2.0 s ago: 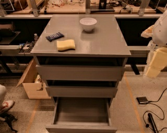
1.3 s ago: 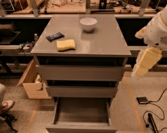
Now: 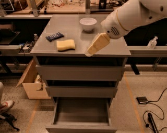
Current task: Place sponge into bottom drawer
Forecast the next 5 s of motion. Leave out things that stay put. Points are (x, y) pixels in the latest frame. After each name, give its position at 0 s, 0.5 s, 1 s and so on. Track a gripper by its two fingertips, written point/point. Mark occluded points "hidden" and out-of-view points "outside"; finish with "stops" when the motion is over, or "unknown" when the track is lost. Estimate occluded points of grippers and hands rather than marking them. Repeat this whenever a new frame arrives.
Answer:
robot gripper with yellow fingers: (88, 55)/(102, 24) (82, 56)/(97, 27) (75, 54)/(89, 29) (69, 52)/(83, 30) (65, 51)/(79, 31) (64, 52)/(77, 32) (64, 53)/(76, 32) (65, 52)/(75, 34) (66, 51)/(72, 39) (66, 49)/(69, 41) (67, 47)/(70, 40)

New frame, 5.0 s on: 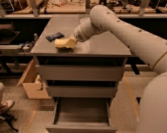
yellow sponge: (64, 43) (68, 44) (71, 49) (72, 55) (72, 58) (74, 69) (75, 79) (75, 82) (77, 91) (76, 102) (76, 113)
robot gripper with yellow fingers: (67, 47)/(70, 40) (70, 47)/(73, 40) (73, 52)/(76, 44) (74, 59)/(77, 51) (75, 61)/(78, 54) (76, 72)/(78, 65) (78, 83)/(79, 76) (78, 86)/(80, 79) (80, 95)/(81, 88) (79, 106)/(80, 99) (79, 117)/(80, 111)

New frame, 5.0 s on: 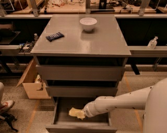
yellow sponge: (76, 113) (76, 113) (77, 111) (77, 109) (76, 109) (76, 109) (75, 110) (75, 110) (75, 110) (75, 111) (76, 112)
robot gripper with yellow fingers: (79, 117)/(80, 111) (79, 117)/(80, 111) (80, 115)/(81, 109) (79, 114)/(80, 108) (78, 113)/(79, 107) (77, 113)/(79, 108) (76, 113)/(78, 109) (76, 113)/(78, 109) (76, 113)/(78, 109) (77, 115)/(81, 110) (77, 116)/(84, 111)

